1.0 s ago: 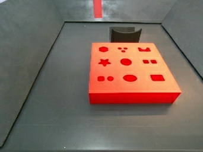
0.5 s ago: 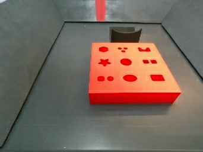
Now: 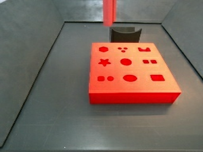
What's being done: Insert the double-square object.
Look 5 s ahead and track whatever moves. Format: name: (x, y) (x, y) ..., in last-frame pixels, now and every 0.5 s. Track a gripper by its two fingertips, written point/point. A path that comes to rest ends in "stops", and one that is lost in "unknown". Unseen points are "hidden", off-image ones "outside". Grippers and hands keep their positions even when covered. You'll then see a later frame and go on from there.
red double-square peg: (109, 5) (116, 5) (128, 5) (141, 6) (150, 10) (153, 21) (155, 33) (156, 36) (154, 39) (155, 41) (156, 44)
gripper: outside outside outside outside outside (157, 12)/(152, 7) (159, 28)/(155, 22) (160, 31)/(156, 24) (159, 34)/(155, 28) (163, 38)/(158, 32) (164, 39)/(159, 33)

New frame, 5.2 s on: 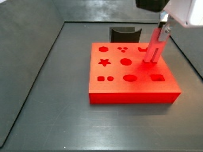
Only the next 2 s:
red double-square peg: (157, 45) (157, 46) (156, 47) (154, 52) (154, 58)
gripper: (162, 41)/(158, 35) (163, 43)/(158, 36) (161, 43)/(157, 36) (159, 52)/(155, 45) (157, 58)/(154, 51)

